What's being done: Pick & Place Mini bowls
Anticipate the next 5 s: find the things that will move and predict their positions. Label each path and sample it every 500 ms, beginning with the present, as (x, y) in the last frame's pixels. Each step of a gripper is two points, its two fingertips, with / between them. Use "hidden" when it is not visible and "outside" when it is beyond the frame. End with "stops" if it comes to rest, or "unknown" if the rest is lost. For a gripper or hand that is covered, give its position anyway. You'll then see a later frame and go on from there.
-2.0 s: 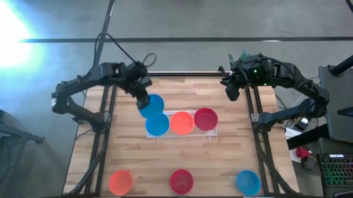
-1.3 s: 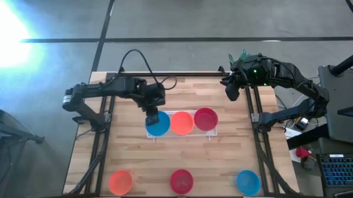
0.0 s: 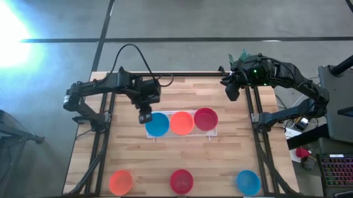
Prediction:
orange mini bowl: (121, 183) (121, 183) (121, 183) (121, 183) (121, 183) (121, 183) (121, 181) (125, 185) (134, 186) (147, 170) (161, 147)
robot's left gripper: (151, 110)/(152, 114) (133, 127)/(133, 131) (126, 152)/(124, 156) (126, 166)/(124, 170) (128, 171)/(126, 175) (126, 170)/(125, 173) (126, 169)/(125, 172) (128, 175)/(128, 175) (136, 179)/(136, 179) (144, 155)/(144, 155) (160, 119)/(160, 119)

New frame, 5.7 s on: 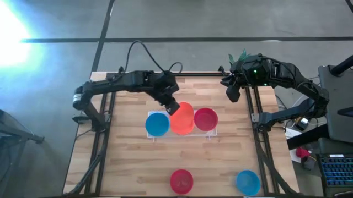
robot's left gripper: (177, 107)/(177, 107) (176, 108)/(176, 108) (176, 110)/(177, 110) (176, 109)/(177, 111) (186, 105)/(186, 108) (188, 109)/(188, 112) (184, 105)/(185, 108) (172, 103)/(172, 107) (166, 106)/(166, 110) stops
robot's right gripper: (220, 83)/(221, 81) (220, 83)/(221, 81) (220, 83)/(221, 81) (220, 83)/(221, 81) (220, 83)/(221, 81) (220, 83)/(222, 81) (223, 88)/(224, 86) (236, 112)/(236, 109) (245, 135)/(244, 132) (248, 146)/(248, 143) (247, 157)/(247, 154)

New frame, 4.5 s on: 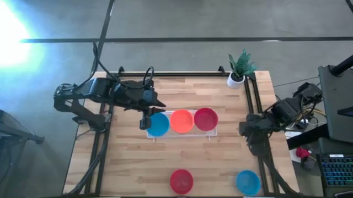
blue mini bowl: (248, 183) (248, 183) (248, 183) (248, 183) (248, 183) (248, 183) (248, 183) (239, 162) (223, 123) (204, 95) (188, 89)
robot's left gripper: (165, 106)/(165, 110) (165, 106)/(165, 110) (165, 106)/(165, 110) (165, 106)/(165, 110) (165, 107)/(165, 110) (164, 107)/(164, 110) (164, 107)/(164, 110) (165, 107)/(165, 112) (170, 101)/(170, 108) (176, 92)/(177, 98) (182, 82)/(184, 88)
robot's right gripper: (248, 146)/(248, 143) (247, 157)/(247, 154) (248, 171)/(248, 168) (250, 171)/(249, 169) (246, 176)/(245, 173) (244, 178)/(243, 176) (244, 178)/(244, 178) (244, 159)/(244, 159) (227, 114)/(227, 114) (214, 84)/(214, 84) (198, 80)/(198, 80)

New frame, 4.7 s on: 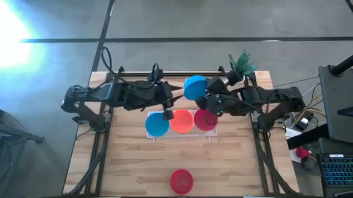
blue mini bowl: (196, 88) (186, 88) (185, 87) (183, 88) (178, 93) (162, 106) (157, 120) (157, 123) stops
robot's left gripper: (181, 88)/(182, 94) (181, 82)/(184, 88) (178, 78)/(181, 82) (178, 78)/(178, 78) (174, 77)/(174, 77) (161, 94)/(161, 94) (157, 108)/(157, 108) (158, 112)/(158, 112) (157, 111)/(158, 114) (160, 105)/(160, 108) (160, 107)/(160, 108)
robot's right gripper: (206, 80)/(206, 80) (195, 79)/(195, 79) (195, 78)/(195, 78) (194, 79)/(195, 78) (190, 87)/(195, 81) (192, 100)/(195, 91) (197, 101)/(200, 92) (197, 101)/(200, 92) (197, 101)/(200, 92) (199, 109)/(200, 100) (207, 143)/(205, 136)

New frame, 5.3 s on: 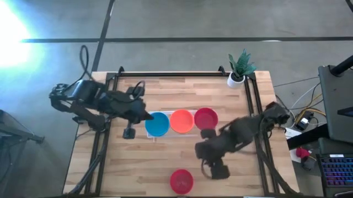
dark red mini bowl: (181, 182) (181, 182) (181, 182) (181, 182) (181, 182) (182, 180) (189, 170) (202, 142) (204, 122) (205, 116) (205, 118)
robot's left gripper: (154, 117)/(154, 117) (144, 123)/(144, 123) stops
robot's right gripper: (206, 163)/(204, 156) (194, 175)/(195, 169) (185, 175)/(185, 170) (185, 173)/(185, 168) (183, 172)/(184, 168) (183, 169)/(183, 169) (190, 163)/(190, 163) (210, 131)/(210, 131) (210, 107)/(210, 107) (214, 109)/(214, 109) (214, 110)/(214, 110)

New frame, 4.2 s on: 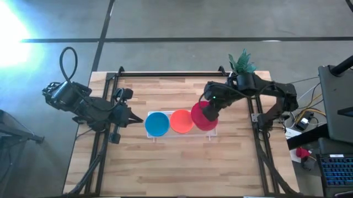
dark red mini bowl: (204, 114) (205, 117) (206, 120) stops
robot's left gripper: (143, 121)/(143, 121) (143, 121)/(143, 121) (143, 121)/(143, 121) (143, 121)/(143, 121) (143, 117)/(143, 117) (143, 117)/(143, 117) (141, 112)/(141, 112) (126, 100)/(126, 100) (117, 98)/(117, 98) (104, 93)/(104, 93) (95, 89)/(95, 89)
robot's right gripper: (210, 106)/(210, 106) (215, 110)/(215, 110) (213, 112)/(213, 112) (207, 110)/(209, 106) (206, 105)/(206, 105) (207, 110)/(207, 110) (208, 106)/(208, 106) (221, 108)/(221, 108) (238, 112)/(238, 112) (251, 109)/(251, 109) (261, 105)/(261, 105)

